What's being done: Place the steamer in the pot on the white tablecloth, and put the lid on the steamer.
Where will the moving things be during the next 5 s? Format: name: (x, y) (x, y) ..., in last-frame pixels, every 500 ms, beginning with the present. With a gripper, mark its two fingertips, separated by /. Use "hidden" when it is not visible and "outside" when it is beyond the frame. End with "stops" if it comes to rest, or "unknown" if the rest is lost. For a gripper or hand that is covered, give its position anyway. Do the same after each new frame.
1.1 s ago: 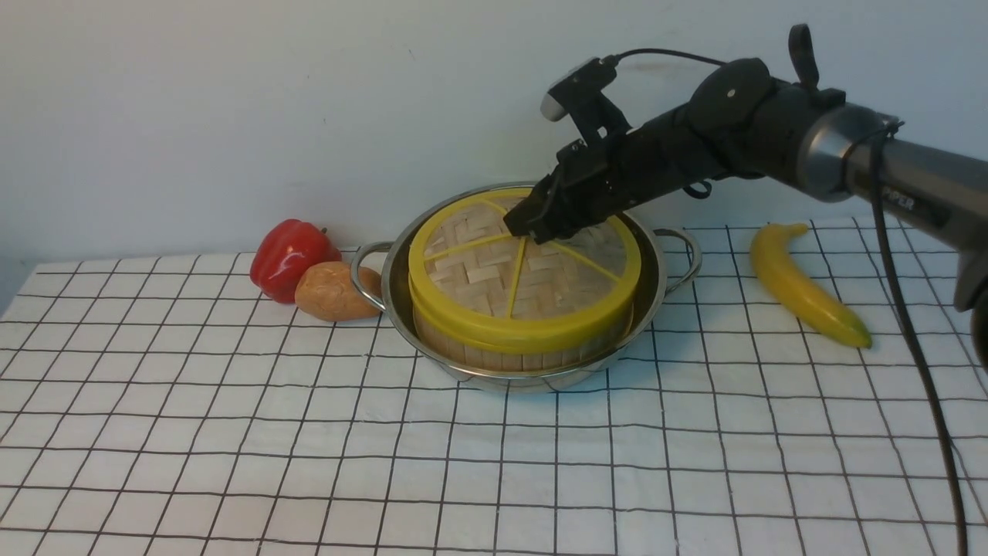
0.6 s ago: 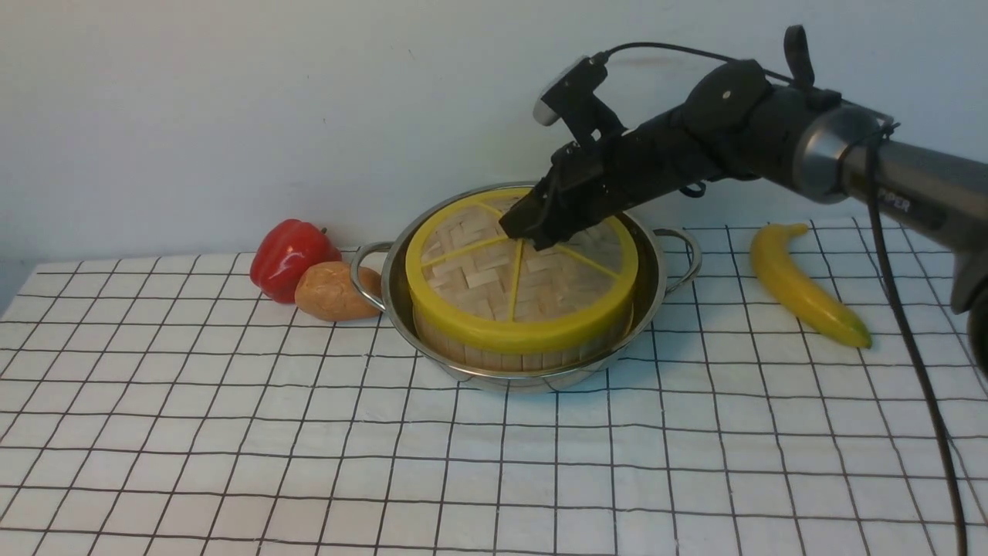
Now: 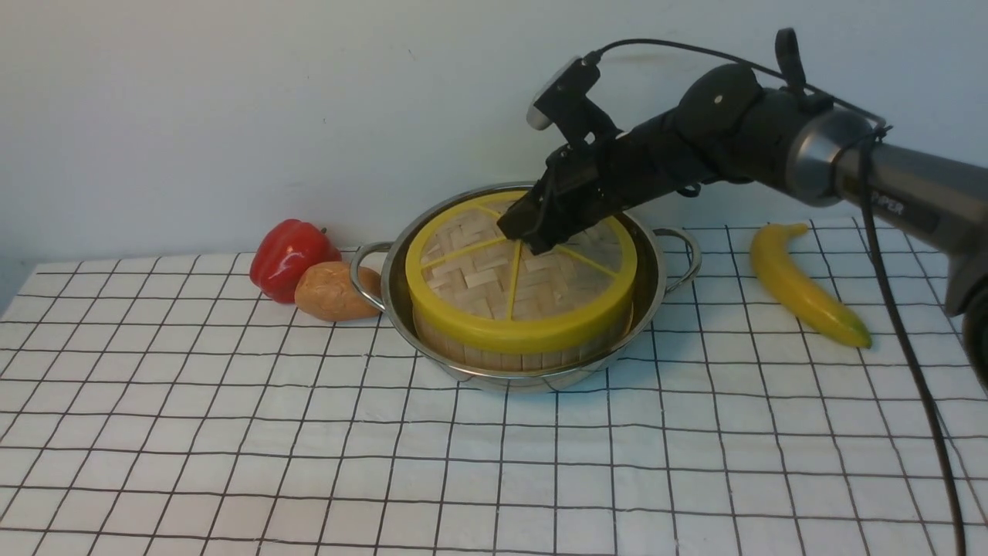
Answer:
robot's right gripper: (504, 226)/(513, 217) (503, 228)/(513, 218) (507, 214)/(531, 183) (593, 69)/(604, 55) outside outside outside outside outside outside outside

